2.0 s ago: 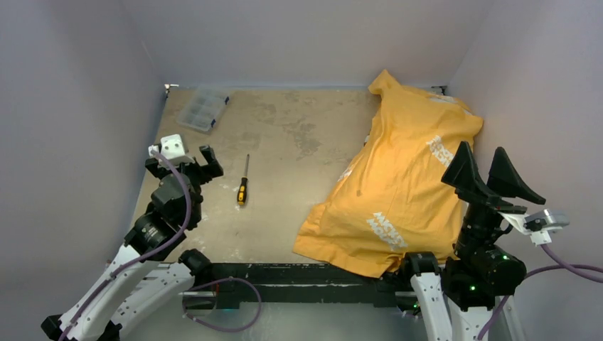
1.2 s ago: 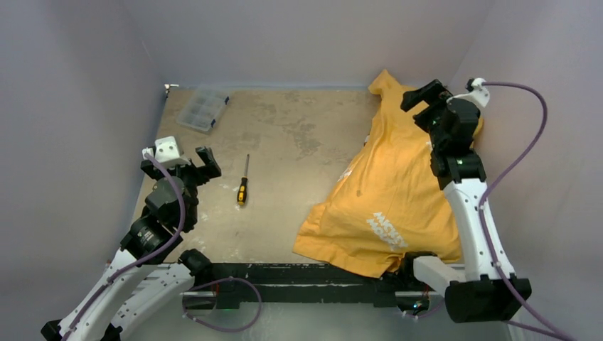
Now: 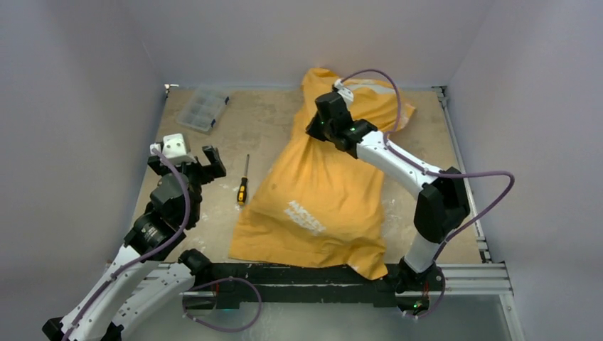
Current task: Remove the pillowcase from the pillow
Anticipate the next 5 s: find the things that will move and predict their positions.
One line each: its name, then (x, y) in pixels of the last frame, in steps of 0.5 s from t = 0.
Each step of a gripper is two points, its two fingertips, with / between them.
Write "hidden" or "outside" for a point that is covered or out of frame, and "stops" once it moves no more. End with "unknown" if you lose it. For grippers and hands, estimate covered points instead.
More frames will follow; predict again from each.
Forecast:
orange pillowcase: (322, 183) (306, 179) (306, 179) (306, 179) (334, 140) (312, 103) (331, 160) (332, 163) (332, 163) (339, 158) (347, 149)
white pillow: (322, 183) (306, 179) (306, 179) (306, 179) (334, 140) (312, 103) (331, 160) hidden hidden hidden (347, 149)
black and yellow screwdriver: (244, 181) (244, 181) (244, 181) (244, 181) (244, 181) (244, 181) hidden (244, 181) (244, 181) (250, 180) (259, 179)
robot's left gripper: (185, 154)/(217, 149) (232, 155)/(261, 154) (265, 115)/(289, 109) (293, 121)/(297, 120) (284, 89)/(284, 89) (312, 133)/(312, 133) (314, 181)/(332, 184) (259, 149)/(283, 145) (261, 173)/(282, 169) (264, 179)/(281, 176) (260, 180)/(278, 175)
robot's right gripper: (309, 127)/(309, 127) (311, 120)/(334, 132) (323, 164)/(346, 177) (324, 198)/(327, 199) (372, 128)/(372, 128) (374, 43)/(374, 43) (373, 57)/(392, 66) (335, 93)/(360, 102) (349, 155)/(367, 167) (370, 126)/(370, 126) (357, 112)/(380, 126)

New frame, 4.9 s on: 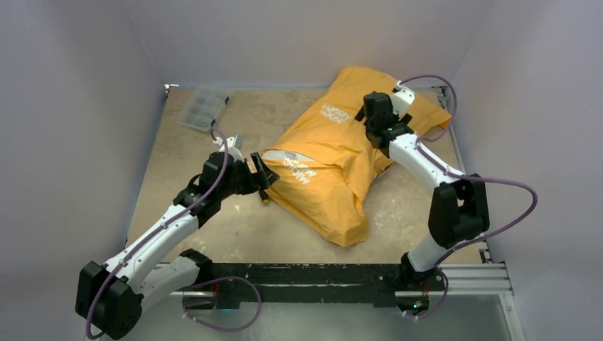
robot's left gripper: (260, 181)/(278, 176) (264, 180)/(281, 172) (263, 168)/(281, 157) (266, 175)/(274, 170) (269, 177)/(269, 177) (267, 182)/(267, 182) (266, 188)/(266, 188) (268, 182)/(268, 182) (263, 176)/(263, 176) (261, 182)/(261, 182) (260, 187)/(260, 187)
robot's right gripper: (366, 113)/(386, 127) (322, 126)/(349, 135) (310, 146)/(337, 151) (291, 143)/(320, 142) (284, 159)/(310, 153) (275, 169)/(300, 160) (295, 158)/(296, 158) (302, 145)/(303, 145) (323, 130)/(323, 130) (285, 139)/(307, 136) (253, 157)/(271, 150)

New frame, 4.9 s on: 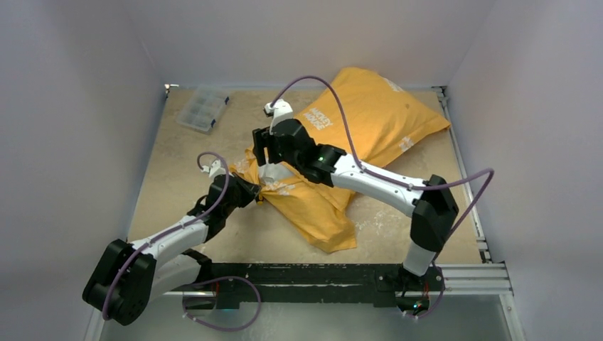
robot's left gripper: (260, 187)/(260, 187) (260, 187)/(260, 187) (260, 188)/(260, 188) (260, 189)/(260, 189) (265, 172)/(265, 172) (258, 157)/(258, 157) (273, 166)/(273, 166) (296, 180)/(296, 180) (289, 197)/(299, 197) (272, 177)/(287, 172) (287, 181)/(296, 176)
robot's right gripper: (254, 150)/(274, 142) (258, 172)/(276, 165) (264, 169)/(286, 166) (279, 166)/(279, 166) (293, 157)/(293, 157) (301, 153)/(301, 153) (307, 140)/(307, 140) (303, 123)/(303, 123) (286, 121)/(294, 122) (297, 120)/(319, 123) (295, 156)/(318, 158)

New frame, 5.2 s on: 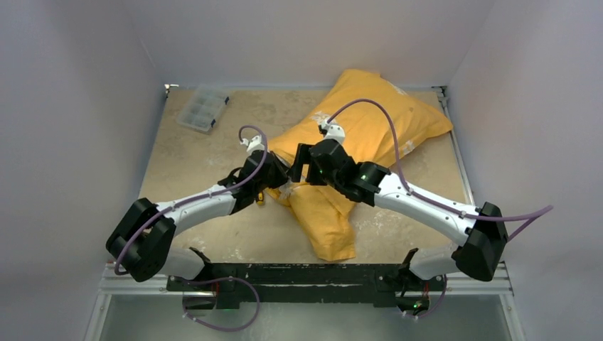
orange pillowcase: (353, 152) (358, 143) (355, 138) (343, 130) (340, 127) (331, 128) (342, 129) (344, 129) (352, 127) (351, 130) (350, 136)
white pillow: (349, 152) (353, 142) (351, 136) (339, 128) (336, 125) (326, 125) (337, 127) (339, 127) (344, 126) (342, 129) (339, 140)
robot's left gripper: (294, 171)/(294, 171) (299, 155)/(299, 155) (289, 137)/(289, 137) (269, 111)/(269, 111) (254, 96)/(254, 96) (260, 107)/(260, 107) (279, 108)/(279, 108) (282, 110)/(282, 110) (282, 95)/(282, 95) (275, 120)/(275, 120) (265, 164)/(265, 164)
robot's right gripper: (290, 171)/(314, 173) (291, 190)/(315, 192) (308, 195)/(308, 195) (308, 192)/(308, 192) (316, 187)/(316, 187) (285, 168)/(304, 170) (266, 152)/(288, 156) (280, 181)/(290, 182) (299, 203)/(304, 204) (301, 185)/(320, 191) (294, 171)/(321, 172)

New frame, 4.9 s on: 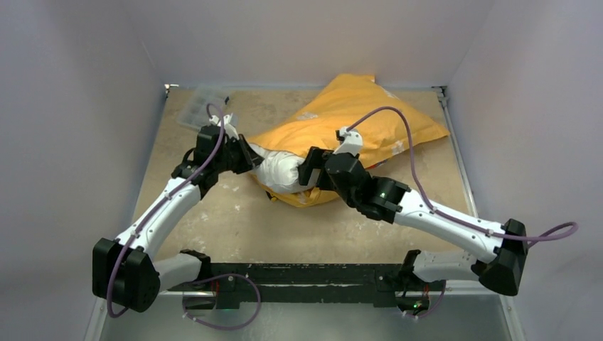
orange pillowcase: (351, 135) (347, 142) (348, 143) (352, 144) (360, 141) (363, 135) (360, 135) (358, 135) (356, 136) (355, 130) (353, 130)
white pillow: (339, 138) (335, 152) (335, 152) (330, 154) (318, 157) (325, 155) (324, 155) (320, 152) (320, 146) (319, 136) (316, 135)
robot's left gripper: (265, 161)/(265, 161) (261, 168)/(261, 168) (261, 168)/(261, 168) (256, 171)/(256, 171) (245, 172)/(245, 172) (233, 161)/(256, 157) (281, 180)/(307, 191) (293, 197)/(300, 199) (297, 179)/(297, 179) (297, 153)/(297, 153) (282, 147)/(283, 147)
robot's right gripper: (297, 169)/(324, 171) (287, 182)/(309, 171) (266, 163)/(292, 153) (296, 143)/(314, 141) (351, 115)/(351, 115) (335, 108)/(335, 108) (323, 112)/(323, 112) (321, 114)/(321, 114) (319, 117)/(341, 118) (306, 158)/(328, 155) (321, 153)/(327, 155)

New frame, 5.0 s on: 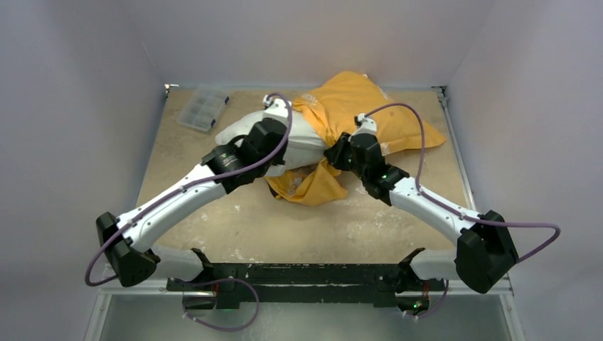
orange pillowcase: (352, 130) (344, 132) (361, 136) (369, 149) (371, 149) (380, 150) (387, 144) (388, 143) (387, 137) (381, 128) (353, 127)
white pillow: (316, 135) (307, 143) (326, 166) (329, 191) (330, 192) (338, 199) (345, 203) (343, 199) (330, 176) (316, 162) (301, 151)
robot's left gripper: (278, 145)/(278, 145) (245, 149)/(245, 149) (259, 186)/(281, 193) (278, 151)/(303, 159) (258, 172)/(280, 169) (274, 184)/(290, 181) (291, 196)/(292, 196) (287, 188)/(287, 188) (270, 173)/(270, 173) (248, 155)/(248, 155) (232, 146)/(251, 145)
robot's right gripper: (326, 152)/(330, 153) (386, 128)/(386, 128) (395, 122)/(409, 129) (398, 108)/(422, 116) (354, 121)/(377, 124) (305, 125)/(331, 123) (300, 160)/(326, 154) (321, 140)/(321, 140) (391, 80)/(391, 80) (396, 72)/(396, 72) (363, 94)/(385, 99)

